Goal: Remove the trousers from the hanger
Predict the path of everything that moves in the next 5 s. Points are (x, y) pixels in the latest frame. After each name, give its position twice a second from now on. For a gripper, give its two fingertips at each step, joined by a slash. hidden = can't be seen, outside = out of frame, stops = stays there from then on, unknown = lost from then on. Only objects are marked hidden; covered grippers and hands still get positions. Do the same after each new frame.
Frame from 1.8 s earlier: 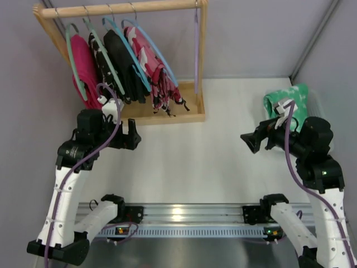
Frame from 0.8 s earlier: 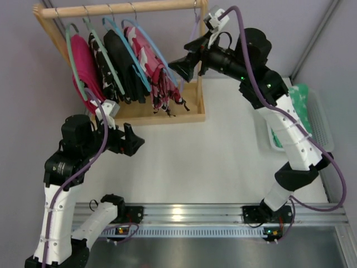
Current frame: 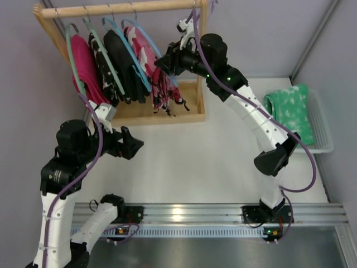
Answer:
robot's left gripper: (124, 135)/(142, 143) (126, 135)/(144, 142) (126, 135)/(144, 142) (126, 135)/(144, 141) (129, 125)/(146, 131) (129, 76)/(143, 74) (138, 56)/(144, 46) (138, 46)/(142, 36) (148, 48)/(151, 39) (156, 41)/(157, 40) (164, 40)/(165, 39)
robot's right gripper: (154, 62)/(160, 59) (148, 66)/(151, 65) (146, 67)/(146, 67) (146, 60)/(146, 60) (152, 54)/(152, 54) (151, 58)/(151, 58) (151, 58)/(151, 58) (151, 58)/(151, 58) (150, 59)/(150, 59) (149, 59)/(149, 59) (156, 48)/(162, 48)

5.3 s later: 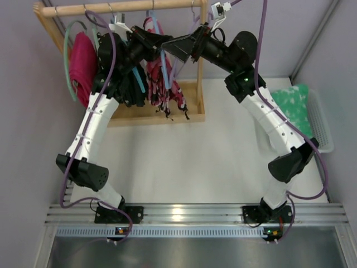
pink camouflage trousers: (162, 70) (160, 67) (159, 88) (159, 104) (158, 98) (157, 89) (158, 84) (157, 85) (156, 85) (156, 87) (158, 92)
light blue hanger: (161, 48) (158, 50) (154, 70) (152, 85) (152, 80) (151, 73) (151, 69) (150, 69) (150, 69) (150, 70) (151, 73)
robot's left gripper: (170, 38)/(171, 37) (169, 41)/(169, 40) (161, 62)/(162, 61) (164, 77)/(164, 76) (163, 69)/(164, 68) (163, 64)/(163, 63) (163, 60)/(163, 59) (163, 60)/(163, 59) (162, 60)/(162, 59) (162, 61)/(162, 60) (165, 68)/(165, 67)
robot's right gripper: (163, 44)/(170, 41) (169, 46)/(177, 42) (190, 69)/(201, 56) (186, 134)/(200, 116) (165, 145)/(180, 128) (156, 132)/(174, 117) (159, 120)/(178, 109) (155, 116)/(173, 105) (150, 114)/(169, 103) (163, 105)/(163, 105) (174, 101)/(174, 101)

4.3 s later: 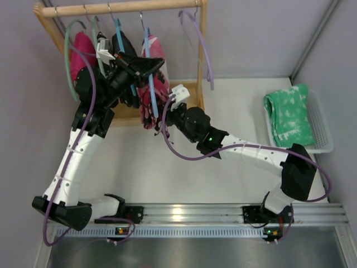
pink camouflage trousers: (155, 85) (157, 90) (160, 95) (161, 97) (161, 97) (161, 97) (174, 101) (182, 97) (192, 69) (275, 86) (336, 123)
light blue hanger: (150, 69) (151, 72) (152, 74) (153, 76) (153, 76) (152, 75) (156, 84) (157, 91) (158, 97) (157, 106) (158, 114)
robot's left gripper: (162, 60)/(162, 59) (164, 66)/(164, 65) (165, 68)/(165, 67) (165, 68)/(165, 67) (165, 67)/(165, 66) (164, 68)/(164, 67) (165, 79)/(165, 78) (166, 90)/(167, 90) (167, 96)/(167, 96) (168, 109)/(168, 108) (171, 112)/(172, 111)
robot's right gripper: (159, 105)/(162, 103) (171, 101)/(172, 101) (168, 109)/(171, 107) (156, 114)/(168, 105) (160, 104)/(171, 98) (164, 94)/(164, 94) (176, 88)/(177, 88) (184, 75)/(184, 75) (204, 43)/(204, 43) outside outside

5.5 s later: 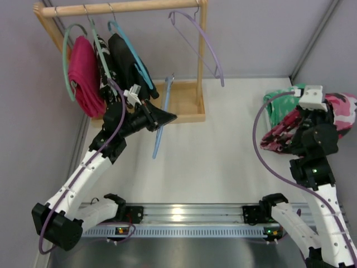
pink camouflage trousers: (311, 123) (315, 117) (319, 118) (296, 116) stops
light blue hanger: (163, 117) (162, 119) (162, 119) (165, 117) (165, 111) (163, 101) (163, 92) (164, 87) (162, 82) (164, 77) (164, 64)
robot's left gripper: (175, 117)/(176, 116) (174, 120)/(175, 119) (175, 120)/(176, 119) (177, 120)/(178, 120) (177, 115)/(178, 115) (176, 107)/(176, 106) (177, 91)/(177, 91) (177, 88)/(178, 87) (172, 83)/(172, 83) (160, 85)/(164, 82) (149, 87)/(156, 86)
robot's right gripper: (333, 100)/(333, 100) (344, 90)/(344, 90) (345, 87)/(345, 87) (306, 87)/(313, 85) (291, 100)/(315, 96) (269, 82)/(293, 76) (191, 113)/(200, 106) (157, 122)/(165, 116) (152, 113)/(152, 113) (151, 110)/(151, 110) (154, 83)/(154, 83)

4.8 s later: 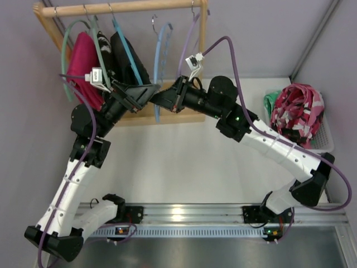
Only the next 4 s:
light blue hanger: (161, 70) (169, 52) (176, 44) (183, 46) (189, 48) stops
robot's left gripper: (152, 87)/(158, 85) (149, 88)/(156, 86) (147, 87)/(155, 85) (148, 87)/(155, 85) (147, 87)/(154, 85) (148, 89)/(155, 86) (148, 93)/(159, 93) (140, 111)/(156, 118) (131, 104)/(149, 114)
robot's right gripper: (150, 97)/(150, 97) (158, 66)/(158, 66) (164, 59)/(164, 60) (172, 65)/(172, 65) (176, 64)/(179, 68) (182, 65)/(191, 73) (182, 72)/(194, 77) (199, 86)/(215, 82) (238, 88)/(258, 83)

